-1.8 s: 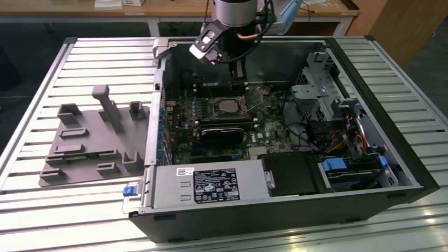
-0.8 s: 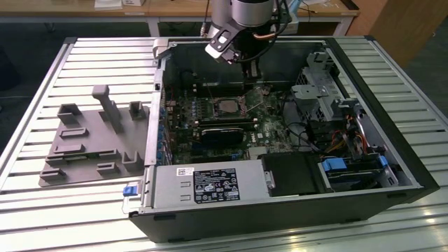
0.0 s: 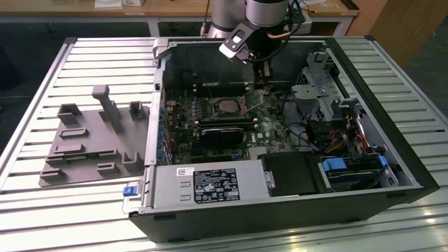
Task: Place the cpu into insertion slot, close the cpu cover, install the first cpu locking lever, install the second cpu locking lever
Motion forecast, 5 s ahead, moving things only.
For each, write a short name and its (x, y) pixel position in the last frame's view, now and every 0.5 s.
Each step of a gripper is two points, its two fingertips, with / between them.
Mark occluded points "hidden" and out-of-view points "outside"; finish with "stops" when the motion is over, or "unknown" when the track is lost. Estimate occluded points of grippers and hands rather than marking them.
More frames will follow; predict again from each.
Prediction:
gripper: (258, 92)/(258, 92) (264, 92)/(264, 92) (267, 92)/(267, 92) (270, 93)/(270, 93) (271, 95)/(271, 95) (270, 97)/(270, 97) (270, 98)/(270, 98) (269, 98)/(269, 98) (266, 98)/(266, 98) stops

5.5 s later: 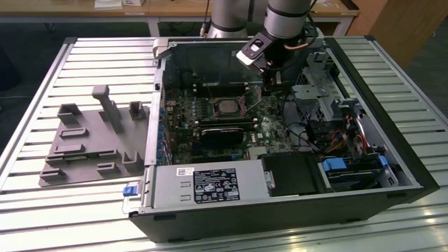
metal CPU locking lever: (254, 106) (252, 104) (250, 103) (248, 102) (245, 102) (245, 102) (244, 102) (242, 102) (239, 102) (237, 103) (236, 104)
gripper: (263, 98)/(263, 98) (261, 98)/(261, 98) (257, 99)/(257, 99) (253, 99)/(253, 99) (249, 99)/(248, 99) (247, 99)/(247, 99) (247, 99)/(247, 99) (244, 99)/(244, 99) (239, 100)/(239, 100) (234, 101)/(234, 101) (231, 103)/(231, 103)

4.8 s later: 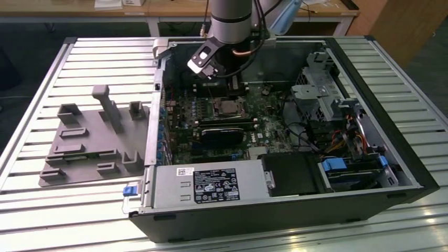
metal CPU locking lever: (237, 104) (235, 105) (234, 107) (233, 108) (232, 110) (232, 112) stops
gripper: (233, 102)/(233, 102) (230, 103)/(230, 103) (228, 105)/(228, 105) (227, 106)/(227, 106) stops

